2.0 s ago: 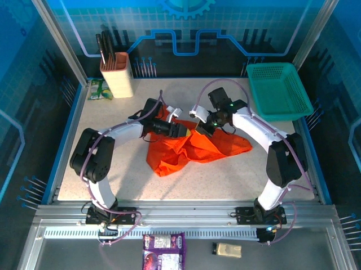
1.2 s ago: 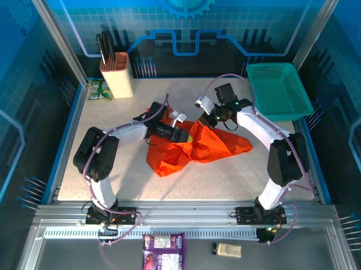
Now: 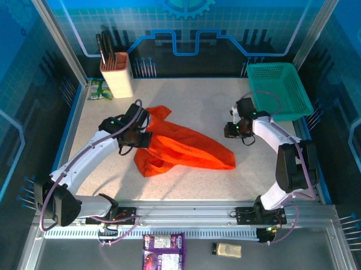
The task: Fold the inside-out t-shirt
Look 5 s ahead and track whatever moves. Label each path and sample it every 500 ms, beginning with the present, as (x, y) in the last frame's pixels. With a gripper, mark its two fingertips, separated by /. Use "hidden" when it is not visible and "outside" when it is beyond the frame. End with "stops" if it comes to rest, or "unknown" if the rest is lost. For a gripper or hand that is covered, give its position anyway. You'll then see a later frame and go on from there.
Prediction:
orange t-shirt: (177, 144) (172, 152) (171, 153) (171, 145) (228, 109) (195, 97) (237, 88) (222, 98) (207, 109) (193, 121) (178, 134)
robot's left gripper: (145, 142)/(145, 142) (133, 159)/(135, 159) (135, 159)/(135, 159) (133, 148)/(134, 148) (139, 109)/(140, 109) (119, 61)/(119, 61) (136, 63)/(137, 63) (116, 47)/(117, 47) (133, 71)/(134, 71) (138, 98)/(139, 98) (118, 128)/(118, 128)
robot's right gripper: (227, 134)/(233, 134) (227, 160)/(236, 163) (219, 174)/(228, 177) (227, 153)/(227, 153) (279, 70)/(279, 70) (269, 73)/(270, 74) (321, 58)/(322, 58) (310, 61)/(311, 62) (326, 52)/(327, 53) (245, 51)/(246, 51) (204, 80)/(210, 82)

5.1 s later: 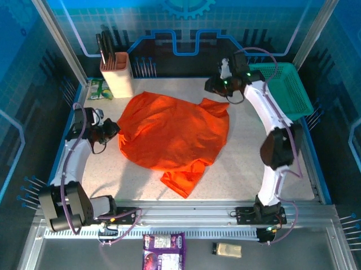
orange t-shirt: (175, 137) (172, 136) (177, 135) (199, 135) stops
robot's left gripper: (118, 129)/(118, 129) (109, 134)/(115, 128) (125, 134)/(131, 130) (137, 144)/(143, 141) (146, 163)/(151, 161) (149, 164)/(149, 163) (139, 149)/(139, 149) (134, 145)/(139, 143) (140, 164)/(146, 163) (144, 163)/(146, 163) (139, 156)/(139, 156)
robot's right gripper: (205, 89)/(212, 91) (190, 153)/(198, 154) (198, 150)/(210, 153) (225, 131)/(238, 135) (210, 155)/(222, 157) (209, 161)/(221, 163) (210, 159)/(222, 162) (212, 153)/(224, 155) (215, 151)/(227, 153) (217, 150)/(229, 153) (240, 161)/(251, 167)

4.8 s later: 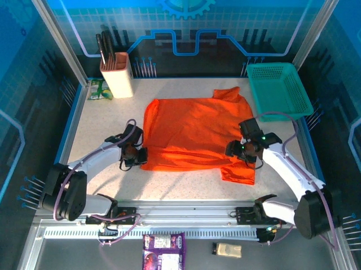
orange t-shirt: (199, 134) (196, 133) (196, 133) (198, 129) (202, 123) (203, 113) (219, 101) (225, 98) (201, 103) (211, 112) (203, 91)
robot's left gripper: (144, 161)/(144, 161) (136, 153)/(136, 153) (136, 152)/(137, 152) (136, 154)/(136, 154) (137, 149)/(138, 149) (139, 110)/(139, 110) (107, 54)/(107, 54) (122, 56)/(122, 56) (109, 69)/(110, 69) (113, 54)/(114, 54) (127, 38)/(128, 38)
robot's right gripper: (229, 153)/(241, 157) (244, 177)/(252, 183) (242, 182)/(247, 188) (242, 185)/(245, 190) (245, 172)/(245, 173) (298, 86)/(298, 86) (291, 66)/(292, 66) (326, 50)/(327, 50) (335, 70)/(335, 70) (323, 47)/(323, 47) (284, 29)/(284, 30)

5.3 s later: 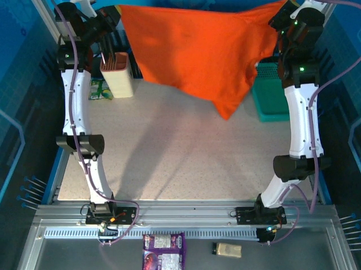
orange t-shirt: (201, 49) (197, 70) (192, 116) (191, 130) (191, 132) (190, 132) (189, 133) (189, 134) (189, 137) (188, 143) (188, 149)
robot's left gripper: (117, 8)/(117, 8) (123, 61)/(123, 61) (131, 143)/(131, 143) (125, 156)/(128, 153) (133, 149)/(138, 145) (135, 161)/(140, 156) (132, 150)/(136, 146) (138, 149)/(143, 146) (144, 147)/(149, 143) (138, 151)/(143, 148) (134, 156)/(139, 152)
robot's right gripper: (290, 3)/(290, 4) (267, 68)/(268, 68) (245, 155)/(246, 155) (243, 171)/(245, 172) (231, 165)/(240, 170) (220, 170)/(238, 178) (210, 165)/(227, 171) (195, 175)/(211, 180) (206, 150)/(220, 158) (225, 155)/(239, 166) (228, 154)/(242, 166)

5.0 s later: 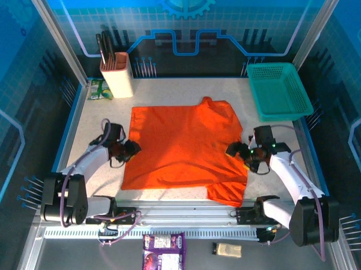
robot's left gripper: (134, 155)/(139, 151) (142, 127)/(146, 124) (139, 120)/(143, 117) (140, 116)/(144, 113) (140, 114)/(144, 111) (161, 117)/(166, 115) (189, 114)/(195, 113) (194, 116)/(201, 116) (176, 123)/(181, 123) (180, 122)/(185, 121) (179, 118)/(184, 117)
robot's right gripper: (228, 154)/(242, 165) (220, 116)/(232, 121) (220, 97)/(227, 98) (222, 103)/(226, 103) (223, 99)/(224, 99) (205, 127)/(210, 127) (212, 124)/(218, 124) (217, 130)/(224, 131) (215, 128)/(222, 129) (201, 123)/(210, 126) (198, 121)/(207, 125)

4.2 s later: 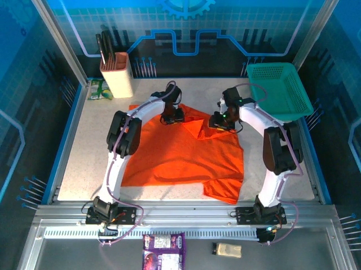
robot's left gripper: (177, 123)/(181, 122) (180, 121)/(185, 120) (180, 114)/(185, 113) (182, 113)/(185, 112) (183, 114)/(184, 114) (183, 114)/(183, 114) (183, 114)/(183, 114) (197, 98)/(201, 96) (183, 107)/(189, 104) (160, 129)/(167, 126) (144, 143)/(151, 140)
robot's right gripper: (210, 127)/(217, 128) (199, 119)/(209, 123) (199, 122)/(206, 126) (201, 122)/(207, 124) (202, 118)/(211, 120) (204, 126)/(208, 127) (203, 128)/(204, 128) (219, 99)/(220, 99) (228, 99)/(238, 102) (209, 101)/(219, 106) (218, 100)/(227, 107)

